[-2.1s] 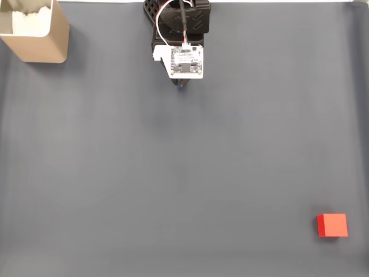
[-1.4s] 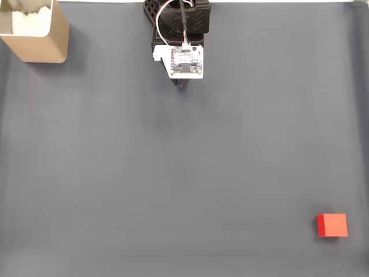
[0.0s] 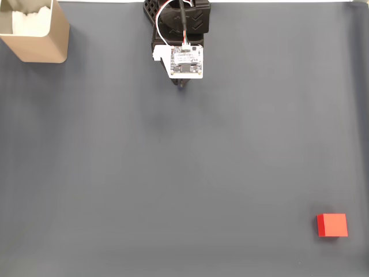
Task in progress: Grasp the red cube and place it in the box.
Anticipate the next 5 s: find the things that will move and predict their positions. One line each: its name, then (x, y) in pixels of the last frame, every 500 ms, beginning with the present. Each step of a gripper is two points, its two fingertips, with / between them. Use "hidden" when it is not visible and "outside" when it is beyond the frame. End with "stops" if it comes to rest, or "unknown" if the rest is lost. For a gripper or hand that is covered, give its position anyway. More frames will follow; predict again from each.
black robot gripper: (176, 85)/(182, 87) (176, 85)/(182, 87) (176, 85)/(182, 87) (176, 85)/(182, 87) (176, 85)/(182, 87) (176, 87)/(182, 89) (175, 94)/(182, 96) (174, 104)/(182, 106) (194, 130)/(201, 132) (241, 157)/(249, 156) (290, 171)/(300, 168)

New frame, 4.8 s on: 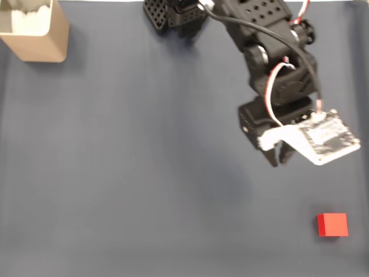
red cube: (332, 225) (332, 225) (332, 225) (332, 225) (332, 225) (332, 225) (332, 225) (337, 223) (343, 220) stops
black robot gripper: (275, 166)/(283, 164) (314, 178)/(325, 174) (315, 199)/(342, 185) (308, 214)/(348, 197) (306, 227)/(352, 208) (314, 237)/(356, 215) (311, 236)/(355, 216) (323, 231)/(360, 210) (331, 229)/(356, 212) (332, 228)/(352, 213) (329, 227)/(351, 213)

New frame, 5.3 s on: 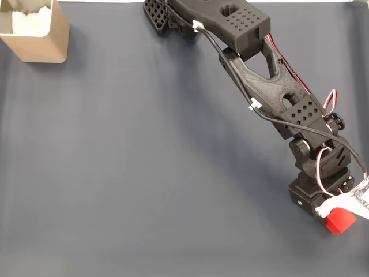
red cube: (340, 220) (310, 206) (224, 194) (146, 147) (68, 99) (27, 55) (12, 13) (8, 1) (15, 0) (19, 1) (18, 1)
black robot gripper: (327, 226)/(349, 213) (295, 211)/(322, 200) (208, 197)/(239, 191) (135, 142)/(162, 152) (63, 88)/(86, 114) (24, 42)/(43, 74) (7, 1)/(24, 34) (6, 0)/(17, 14) (12, 0)/(23, 12) (16, 0)/(27, 14) (15, 0)/(26, 14)

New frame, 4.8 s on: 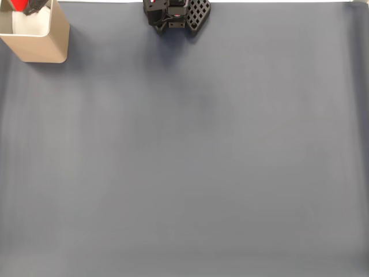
red cube: (19, 1) (22, 6) (39, 28) (36, 30) stops
black robot gripper: (16, 0)/(27, 14) (14, 0)/(24, 17) (14, 0)/(21, 31) (14, 0)/(21, 38) (7, 0)/(11, 23) (12, 25)/(15, 33) (101, 109)/(107, 113) (158, 122)/(165, 124) (171, 111)/(177, 113) (173, 98)/(179, 100) (175, 85)/(181, 87)

